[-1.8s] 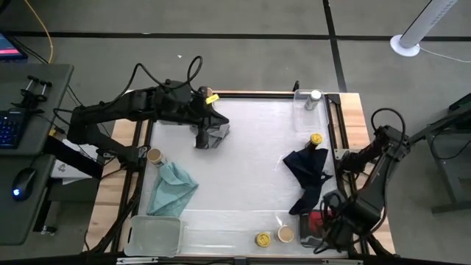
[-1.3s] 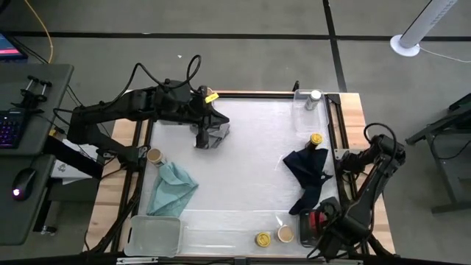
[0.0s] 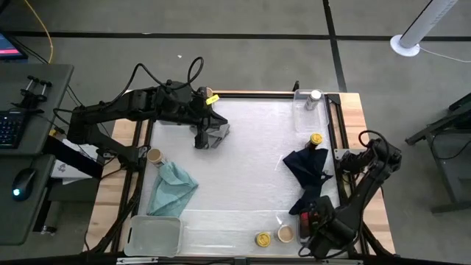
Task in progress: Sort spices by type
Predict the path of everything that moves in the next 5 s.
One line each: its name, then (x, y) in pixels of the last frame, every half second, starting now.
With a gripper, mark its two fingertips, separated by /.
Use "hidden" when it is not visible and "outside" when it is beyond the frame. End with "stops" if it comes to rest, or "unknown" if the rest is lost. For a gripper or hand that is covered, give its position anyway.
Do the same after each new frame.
robot's left gripper: (227, 122)/(227, 122) (227, 121)/(227, 121) (227, 121)/(227, 121) (227, 121)/(227, 121) (227, 121)/(227, 121) (227, 121)/(227, 121) (227, 121)/(227, 121) (227, 121)/(227, 121) (216, 120)/(216, 120) (196, 145)/(196, 145) (162, 143)/(163, 145)
robot's right gripper: (320, 222)/(331, 220) (313, 222)/(324, 219) (312, 221)/(323, 218) (315, 222)/(328, 218) (320, 219)/(332, 213) (335, 218)/(335, 218) (328, 225)/(328, 225) (324, 222)/(324, 222) (333, 213)/(333, 213) (295, 181)/(295, 181) (275, 156)/(275, 156)

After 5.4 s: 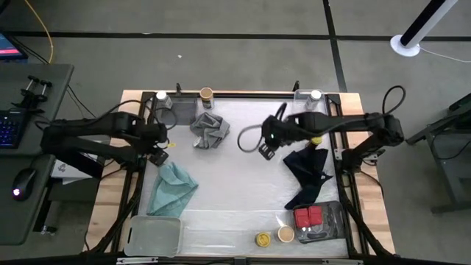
tan-lidded spice jar: (158, 158) (158, 158) (158, 158) (158, 158) (162, 160) (170, 163) (171, 177) hidden hidden hidden hidden
robot's left gripper: (151, 153)/(159, 159) (148, 148)/(160, 158) (149, 146)/(160, 157) (151, 150)/(161, 161) (151, 153)/(160, 162) (161, 147)/(169, 155) (161, 167)/(163, 177) (138, 218)/(140, 232) (137, 227)/(142, 240) (135, 227)/(139, 241) (138, 220)/(142, 237)
robot's right gripper: (266, 142)/(269, 138) (257, 136)/(263, 127) (257, 136)/(263, 128) (257, 136)/(263, 128) (257, 136)/(263, 128) (257, 135)/(263, 126) (257, 135)/(263, 126) (258, 134)/(264, 125) (258, 132)/(264, 123) stops

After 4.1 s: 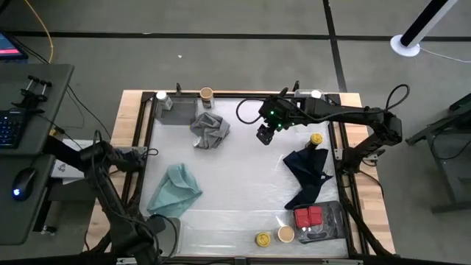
tan-lidded spice jar: (207, 98) (207, 98) (207, 98) (207, 98) (207, 98) (207, 98) (207, 98) (208, 96) (211, 98) (208, 130) hidden
robot's left gripper: (137, 228)/(142, 241) (134, 225)/(139, 240) (140, 218)/(143, 236) (177, 150)/(185, 164) (195, 95)/(206, 103) (204, 84)/(213, 92) (202, 89)/(211, 97) (203, 91)/(211, 98) (208, 79)/(215, 87) (202, 137)/(203, 150) (169, 209)/(169, 224)
robot's right gripper: (258, 130)/(264, 122) (258, 129)/(264, 121) (258, 130)/(264, 121) (258, 131)/(264, 123) (253, 139)/(260, 133) (246, 142)/(254, 137) (246, 143)/(254, 138) (246, 143)/(254, 138) (249, 131)/(257, 125) (261, 112)/(268, 105) (253, 121)/(259, 113)

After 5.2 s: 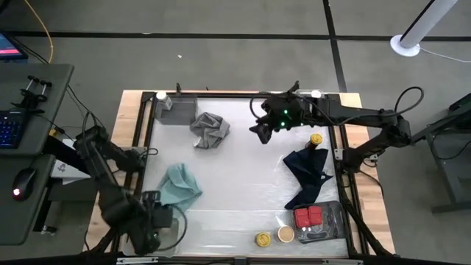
robot's left gripper: (160, 217)/(158, 232) (154, 219)/(151, 233) (155, 224)/(153, 239) (154, 222)/(154, 239) (152, 223)/(154, 241) (149, 222)/(150, 241) (189, 177)/(192, 196) (219, 142)/(225, 155) (225, 123)/(232, 131) (223, 109)/(229, 115) (220, 104)/(224, 109)
robot's right gripper: (250, 129)/(256, 122) (248, 142)/(254, 135) (248, 143)/(255, 135) (249, 144)/(255, 136) (249, 144)/(255, 136) (250, 144)/(255, 136) (254, 145)/(259, 137) (272, 126)/(282, 122) (304, 94)/(315, 94) (307, 93)/(317, 94) (312, 85)/(322, 84)

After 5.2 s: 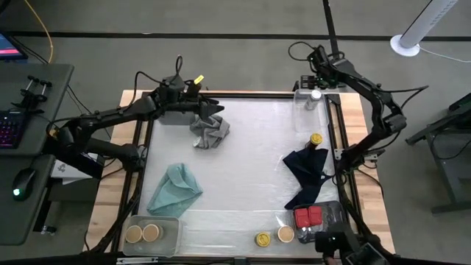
white-capped spice bottle: (313, 100) (313, 100) (313, 98) (313, 96) hidden hidden (249, 140) stops
robot's left gripper: (219, 103)/(224, 108) (219, 106)/(224, 111) (219, 106)/(224, 111) (218, 99)/(220, 106) (209, 92)/(210, 100) (209, 93)/(210, 101) (209, 94)/(210, 101) (220, 106)/(222, 113) (247, 118)/(246, 132) (256, 128)/(252, 142) (254, 134)/(249, 147)
robot's right gripper: (313, 86)/(324, 86) (310, 94)/(320, 92) (308, 99)/(318, 97) (308, 95)/(317, 92) (265, 97)/(272, 93) (250, 141)/(255, 134) (242, 141)/(249, 132) (254, 118)/(261, 106) (286, 90)/(297, 81) (290, 92)/(303, 84) (287, 97)/(299, 89)

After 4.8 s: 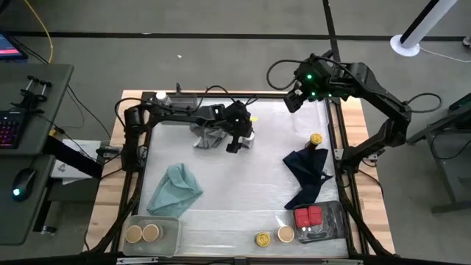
white-capped spice bottle: (249, 140) (249, 138) (219, 85) (175, 88) (175, 101) stops
robot's left gripper: (254, 133)/(249, 147) (252, 136)/(250, 144) (221, 80)/(224, 87) (172, 86)/(179, 88) (170, 96)/(176, 96) (169, 95)/(179, 95) (170, 74)/(181, 74) (192, 72)/(198, 74) stops
robot's right gripper: (287, 97)/(299, 89) (287, 97)/(299, 89) (286, 87)/(299, 79) (285, 87)/(297, 79) (279, 92)/(290, 83) (279, 92)/(290, 83) (283, 94)/(294, 86) (310, 133)/(324, 129) (307, 137)/(320, 137) (308, 139)/(318, 138) (308, 89)/(318, 88)

